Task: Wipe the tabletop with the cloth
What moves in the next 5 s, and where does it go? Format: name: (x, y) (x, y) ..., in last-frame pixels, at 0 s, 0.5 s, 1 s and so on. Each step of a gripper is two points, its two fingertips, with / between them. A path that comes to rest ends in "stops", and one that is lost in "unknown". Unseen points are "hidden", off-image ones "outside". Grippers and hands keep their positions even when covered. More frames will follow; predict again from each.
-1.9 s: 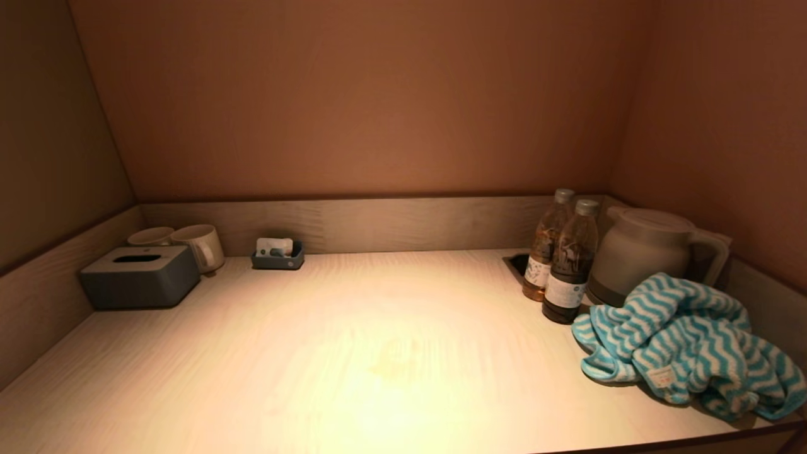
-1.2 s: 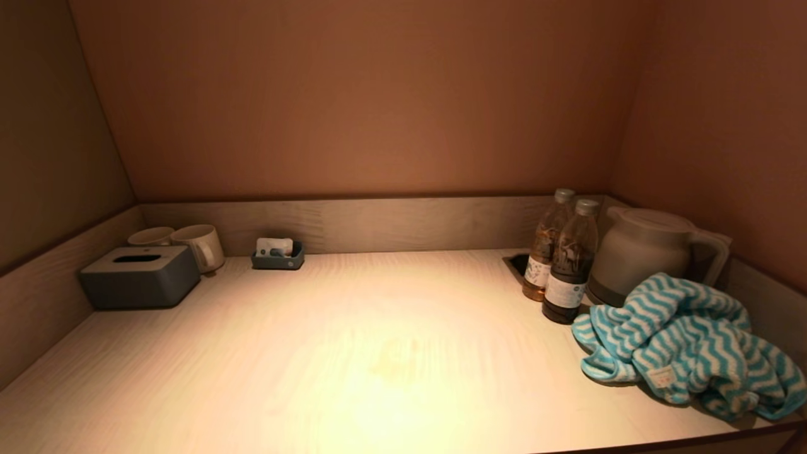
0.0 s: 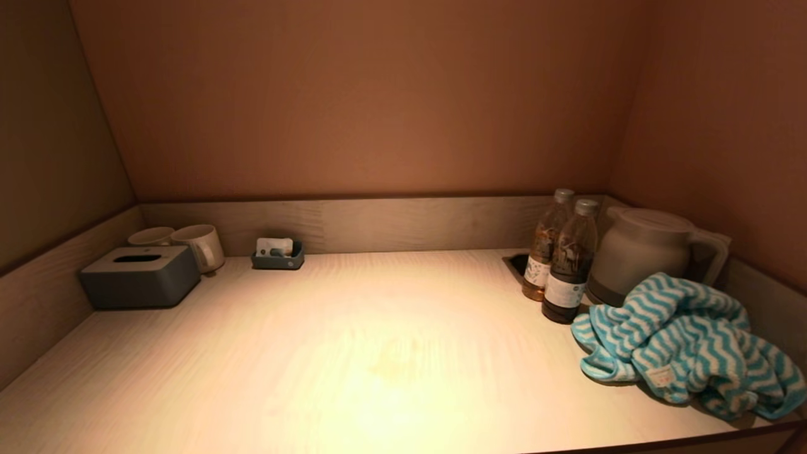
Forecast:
robot's right gripper: outside (691, 250)/(692, 250) (674, 282)/(675, 283) (681, 311)/(701, 314) (656, 320)/(715, 330) (639, 323)/(707, 336) (634, 333)/(702, 349) (647, 342)/(683, 351) (667, 344)/(668, 344) (670, 332)/(671, 332) (670, 291)/(671, 292)

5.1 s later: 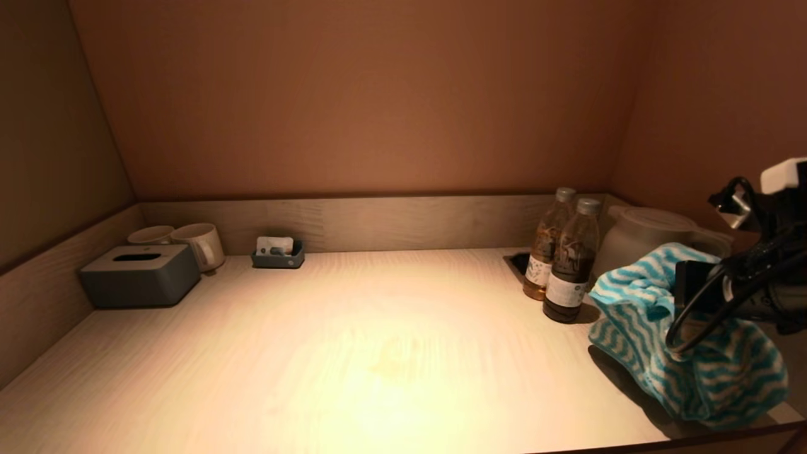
blue and white striped cloth: (687, 330) (624, 304) (569, 285) (477, 282) (404, 332) (385, 358) (400, 358) (444, 357) (406, 383) (380, 379) (432, 358)
robot's right gripper: (670, 287)/(671, 287) (631, 242)/(632, 242) (564, 229)/(565, 229) (459, 235)/(460, 235) (376, 290)/(377, 290) (350, 348)/(350, 348) (370, 330)/(371, 329) (423, 327)/(424, 326) (368, 366)/(369, 365) (331, 332)/(332, 332) (423, 314)/(424, 314)

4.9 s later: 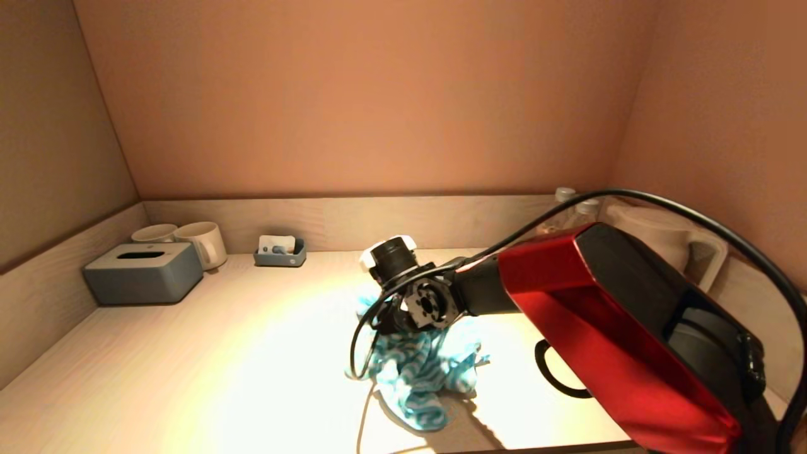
blue and white striped cloth: (420, 354) (465, 367) (431, 384) (425, 379) (432, 366) (432, 370) (426, 385) (436, 377) (487, 339) (572, 312) (666, 310)
robot's right gripper: (406, 312)/(407, 312) (455, 343)/(456, 343) (418, 355)/(419, 355) (357, 366)/(358, 365) (392, 329)/(392, 329) (434, 327)/(435, 326) (384, 348)/(385, 348) (396, 319)/(397, 318) (466, 268)/(466, 268) (574, 236)/(575, 236) (668, 228)/(670, 228)

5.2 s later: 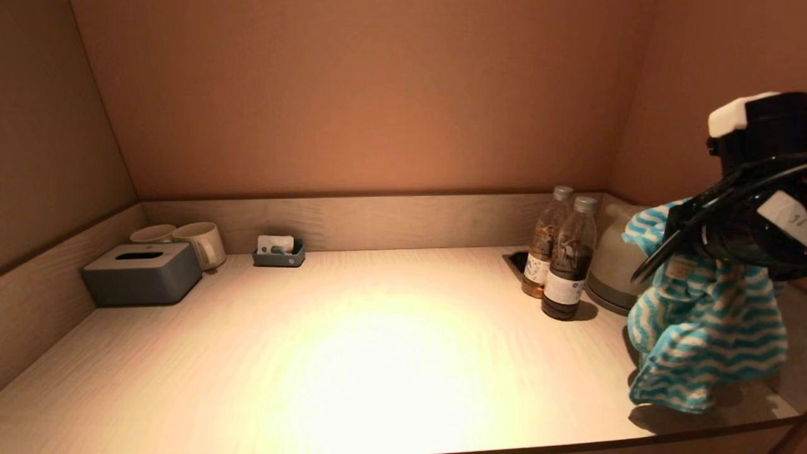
blue and white striped cloth: (704, 309) (703, 331) (691, 344) stops
robot's right gripper: (694, 232)/(695, 233) (701, 255)/(702, 255) (688, 278)/(689, 278) (681, 288)/(682, 288) (676, 289)/(679, 290) (656, 283)/(704, 292) (657, 258)/(729, 272) (668, 243)/(714, 251) (692, 235)/(693, 236) (716, 201)/(716, 201) outside

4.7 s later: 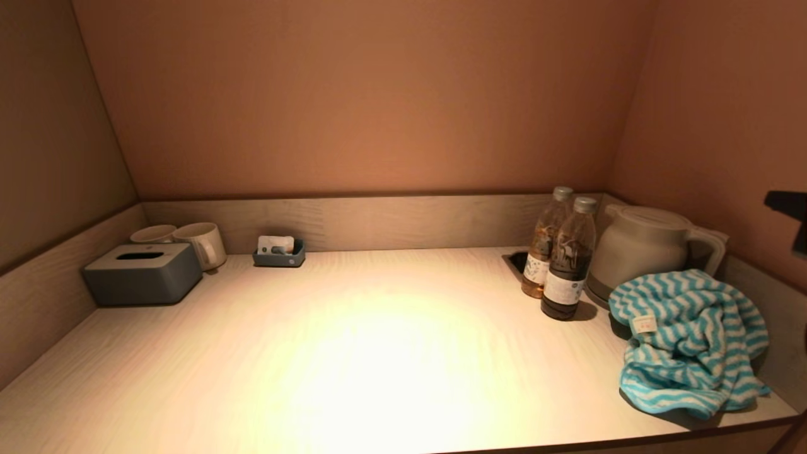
robot's right gripper: (763, 191)/(764, 191) outside outside outside outside outside outside outside outside outside outside

